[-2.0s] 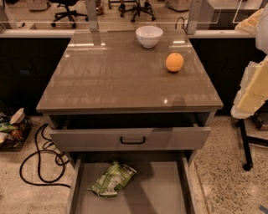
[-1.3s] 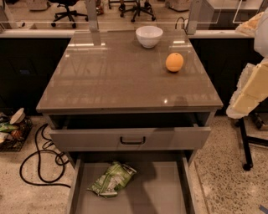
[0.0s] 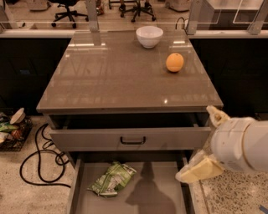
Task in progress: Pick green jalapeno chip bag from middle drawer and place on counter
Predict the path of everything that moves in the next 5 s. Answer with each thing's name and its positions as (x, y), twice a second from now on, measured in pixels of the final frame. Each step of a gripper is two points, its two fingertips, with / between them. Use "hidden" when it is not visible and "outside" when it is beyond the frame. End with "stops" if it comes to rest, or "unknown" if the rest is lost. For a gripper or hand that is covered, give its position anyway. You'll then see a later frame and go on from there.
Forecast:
white robot gripper with yellow fingers: (208, 107)/(177, 177) (195, 120)/(160, 176) (188, 127)/(149, 174) (186, 129)/(148, 175) (184, 132)/(147, 175) (183, 142)/(147, 182) (182, 150)/(147, 188) (178, 156)/(144, 192) (174, 162)/(141, 196) (167, 165)/(136, 198) (154, 163)/(124, 196)

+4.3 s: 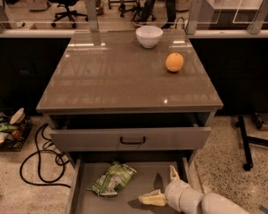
green jalapeno chip bag: (112, 180) (112, 180) (112, 180) (111, 181) (109, 184) (107, 186) stops
white robot gripper with yellow fingers: (171, 166)/(139, 199) (158, 163)/(128, 197) (145, 161)/(117, 195) (132, 162)/(107, 192) (117, 168)/(100, 191) (106, 174)/(98, 185) (103, 177)/(101, 181) (102, 178)/(100, 181) (101, 178)/(100, 181) (102, 177)/(100, 181) (109, 171)/(94, 190)

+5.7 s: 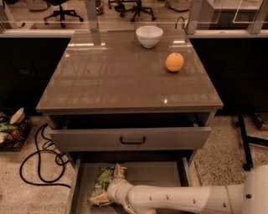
green jalapeno chip bag: (107, 186) (106, 187) (107, 186) (107, 185) (107, 185) (107, 185) (107, 184) (106, 182) (108, 179) (113, 176) (119, 171)
white robot gripper with yellow fingers: (117, 164)/(89, 200) (120, 167)/(92, 203) (118, 172)/(95, 199) (112, 175)/(97, 193) (109, 176)/(99, 188) (109, 176)/(99, 188) (109, 176)/(100, 188) (105, 176)/(98, 187) (106, 173)/(99, 183) (111, 173)/(104, 183) (118, 170)/(111, 180)

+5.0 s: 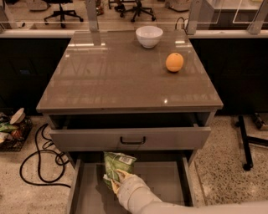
green jalapeno chip bag: (119, 171) (124, 170) (127, 169) (125, 167) (117, 163) (115, 144) (113, 116) (113, 109) (110, 88) (106, 68) (106, 64)
white robot gripper with yellow fingers: (118, 170)/(111, 180) (123, 169)/(117, 179) (125, 168)/(119, 178) (123, 167)/(117, 177) (115, 165)/(109, 176) (112, 145)/(106, 157) (111, 116)/(104, 128) (110, 108)/(103, 120) (107, 84)/(101, 96) (103, 62)/(98, 73) (103, 57)/(98, 66)

